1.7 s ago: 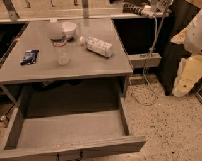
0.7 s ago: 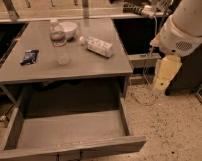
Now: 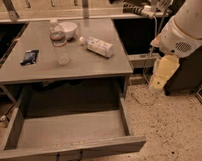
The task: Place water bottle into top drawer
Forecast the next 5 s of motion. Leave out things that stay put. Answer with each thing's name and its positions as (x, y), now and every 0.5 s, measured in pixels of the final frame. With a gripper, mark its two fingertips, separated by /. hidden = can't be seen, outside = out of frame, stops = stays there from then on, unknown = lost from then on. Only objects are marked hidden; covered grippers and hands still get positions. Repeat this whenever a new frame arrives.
robot gripper: (153, 90)/(151, 44) (131, 73)/(137, 36) (117, 64)/(127, 32) (105, 60)/(116, 30) (86, 58)/(97, 30) (67, 56)/(78, 29) (60, 54)/(70, 29) (56, 52)/(65, 29) (53, 51)/(62, 28) (52, 50)/(61, 28) (52, 48)/(60, 31)

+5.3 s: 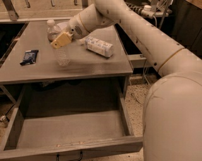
clear water bottle with red-striped label: (58, 43) (60, 44) (65, 47) (73, 54) (80, 64) (79, 70) (77, 86) (76, 98) (76, 106) (76, 112) (77, 114)
robot gripper: (52, 46)/(58, 35) (54, 46)/(60, 36) (58, 48)/(64, 37) (66, 57)/(71, 45) (72, 67)/(79, 53) (71, 73)/(78, 59) (68, 90)/(75, 77) (68, 102)/(74, 89) (68, 109)/(74, 97) (69, 114)/(75, 103) (70, 116)/(76, 105)

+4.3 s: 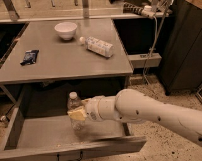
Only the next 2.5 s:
clear water bottle with red-striped label: (76, 111) (77, 114) (78, 116) (79, 117) stops
robot gripper: (68, 114)/(74, 103) (70, 116)/(76, 105) (71, 118)/(77, 107) (72, 119)/(78, 108) stops

